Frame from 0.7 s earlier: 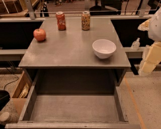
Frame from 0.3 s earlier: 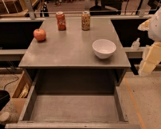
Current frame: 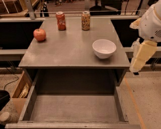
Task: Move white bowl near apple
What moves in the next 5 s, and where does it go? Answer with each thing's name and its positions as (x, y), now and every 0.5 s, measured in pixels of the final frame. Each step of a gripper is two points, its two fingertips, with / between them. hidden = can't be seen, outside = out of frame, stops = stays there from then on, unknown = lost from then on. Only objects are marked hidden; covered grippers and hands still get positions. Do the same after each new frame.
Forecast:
white bowl: (104, 49) (104, 49) (104, 49) (104, 49) (104, 49) (106, 49) (106, 50) (106, 51) (107, 51) (109, 47) (103, 34)
robot gripper: (133, 71)/(131, 26) (116, 65)/(112, 27) (110, 66)/(105, 31) (109, 69)/(103, 37) (110, 74)/(104, 42) (107, 70)/(104, 49) (105, 65)/(104, 52) (104, 61)/(104, 54) (105, 61)/(105, 53) (108, 56)/(108, 48) (103, 43)/(103, 35)

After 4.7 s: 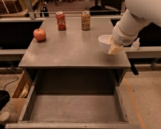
white bowl: (110, 44) (100, 30) (90, 16) (81, 8) (75, 14) (69, 20) (64, 24) (59, 27) (54, 30) (49, 34) (47, 38)
robot gripper: (109, 52)/(110, 44) (99, 39)/(100, 30) (89, 26)/(89, 16) (81, 18)/(81, 9) (76, 24)/(76, 15) (71, 29)/(71, 21) (67, 32)/(66, 25) (62, 35)/(61, 27) (58, 38)/(57, 30) (54, 42)/(52, 34) (52, 46)/(49, 38)

